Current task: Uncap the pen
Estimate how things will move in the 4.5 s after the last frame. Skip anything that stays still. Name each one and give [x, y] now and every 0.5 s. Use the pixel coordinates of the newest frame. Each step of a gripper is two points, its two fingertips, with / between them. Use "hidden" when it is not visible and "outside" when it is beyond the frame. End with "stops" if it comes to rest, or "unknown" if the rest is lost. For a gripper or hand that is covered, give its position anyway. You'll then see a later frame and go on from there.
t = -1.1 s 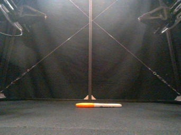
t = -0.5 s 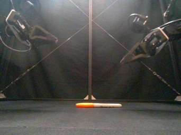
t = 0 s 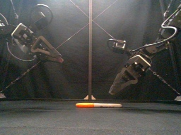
orange pen cap: [85, 105] [85, 105] [81, 93] [77, 81] [75, 73] [74, 72] [68, 72] [60, 72] [59, 71] [59, 70]
gray marker pen body: [102, 105] [102, 105] [98, 93] [94, 81] [92, 74] [94, 72] [103, 69] [112, 68] stops
robot's left gripper: [56, 56]/[50, 50] [58, 56]/[52, 49] [70, 55]/[67, 47] [73, 64]/[71, 57] [70, 71]/[68, 66] [69, 71]/[68, 69] [61, 72]/[59, 70] [55, 69]/[52, 67] [55, 68]/[53, 65] [56, 68]/[53, 65]
robot's right gripper: [113, 83]/[110, 85] [113, 96]/[110, 96] [106, 79]/[105, 80] [103, 68]/[102, 70] [103, 67]/[101, 68] [103, 67]/[101, 68] [115, 63]/[113, 65] [123, 62]/[120, 64] stops

